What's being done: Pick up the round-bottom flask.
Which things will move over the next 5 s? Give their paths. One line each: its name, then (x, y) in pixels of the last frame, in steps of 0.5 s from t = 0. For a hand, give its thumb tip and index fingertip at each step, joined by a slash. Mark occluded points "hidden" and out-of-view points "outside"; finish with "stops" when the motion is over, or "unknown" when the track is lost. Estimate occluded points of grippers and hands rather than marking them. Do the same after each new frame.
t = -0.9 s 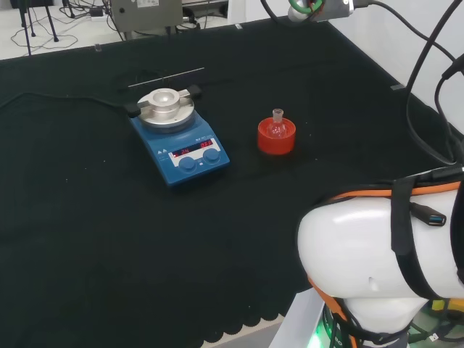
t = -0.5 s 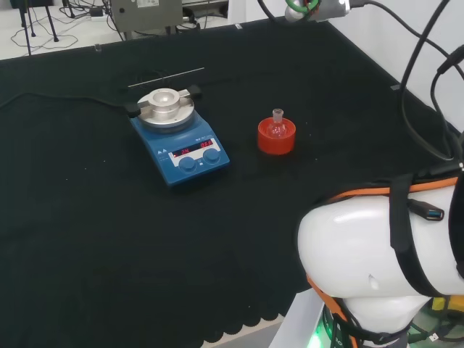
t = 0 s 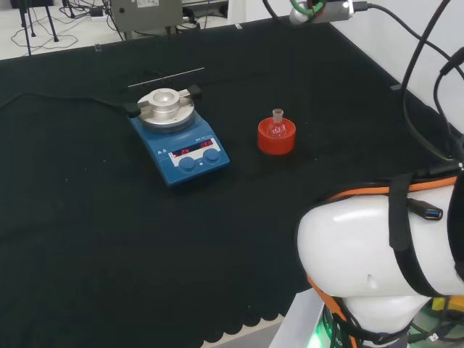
white robot hand: outside outside (260, 33)/(274, 12) (264, 46)/(278, 26) (271, 70)/(286, 50) (270, 85)/(285, 66) (269, 101)/(283, 83) (269, 113)/(283, 94) (270, 117)/(283, 99) (271, 121)/(283, 103) (271, 121)/(282, 107)

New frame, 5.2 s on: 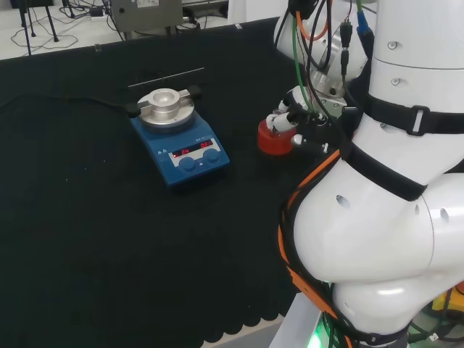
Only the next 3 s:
clear round-bottom flask: (277, 127) (277, 127) (277, 127) (276, 126) (275, 118) (273, 104) (271, 96)
white robot hand: (270, 121)/(281, 108) (271, 122)/(279, 110) (271, 122)/(277, 112) (269, 120)/(275, 110) (269, 113)/(274, 104) (266, 100)/(272, 90) (264, 92)/(270, 83)

